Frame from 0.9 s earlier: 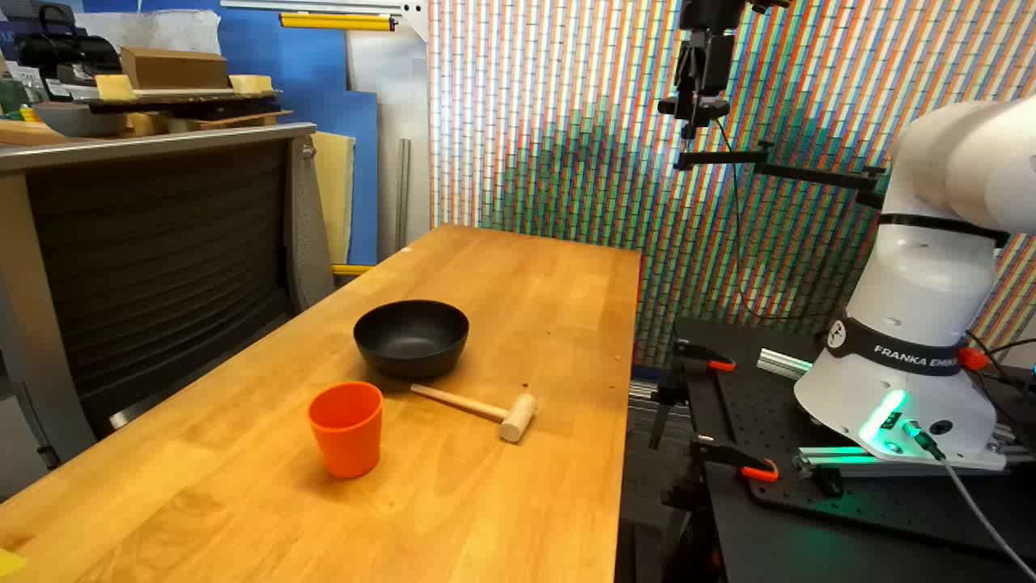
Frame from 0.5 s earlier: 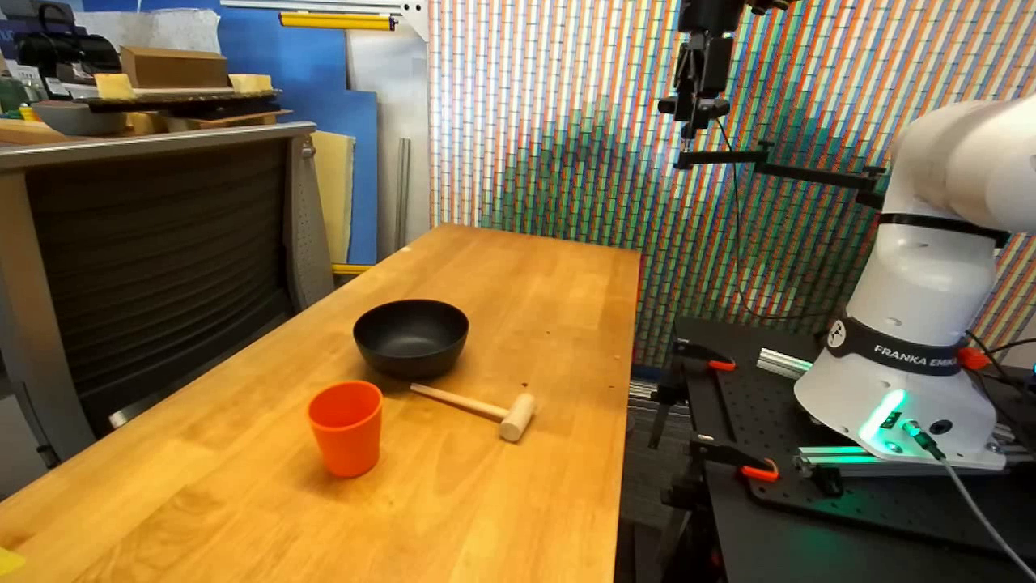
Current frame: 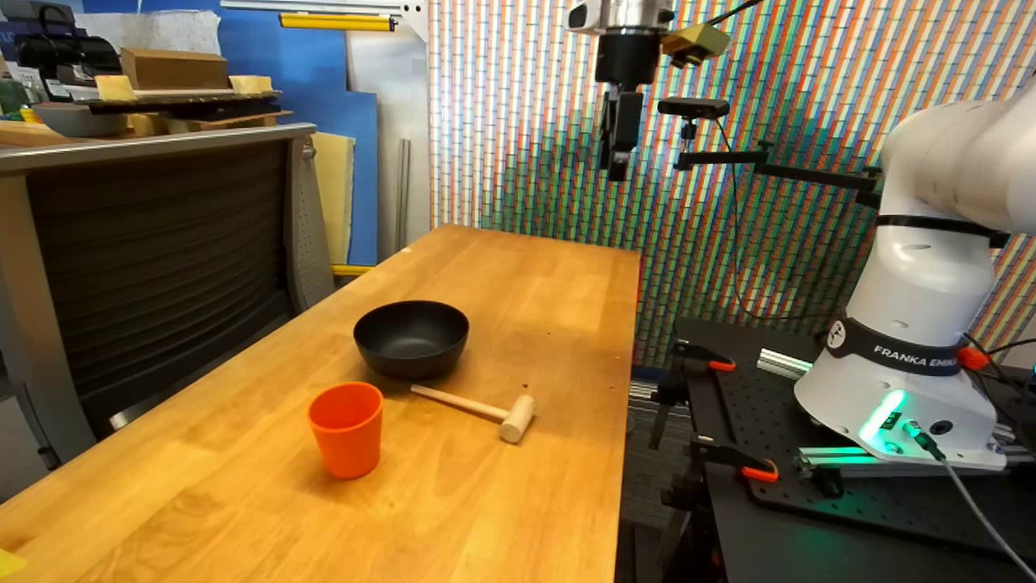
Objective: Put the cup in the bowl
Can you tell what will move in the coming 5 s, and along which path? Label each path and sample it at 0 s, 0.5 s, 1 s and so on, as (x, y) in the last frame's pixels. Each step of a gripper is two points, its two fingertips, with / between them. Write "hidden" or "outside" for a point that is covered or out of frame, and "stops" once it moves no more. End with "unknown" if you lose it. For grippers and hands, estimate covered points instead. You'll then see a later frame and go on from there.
orange plastic cup: (346, 429) (346, 429) (346, 429) (346, 429) (346, 429) (351, 426) (366, 418) (382, 357) (398, 296) (410, 285) (418, 307)
gripper: (605, 169)/(615, 182) (514, 233)/(527, 258) (413, 280)/(419, 314) (384, 315)/(383, 348) (375, 353)/(372, 389) (366, 381)/(363, 405) (375, 387)/(374, 390) (372, 325)/(371, 328) (396, 244)/(394, 246) (436, 286)/(434, 288) (438, 315)/(434, 322)

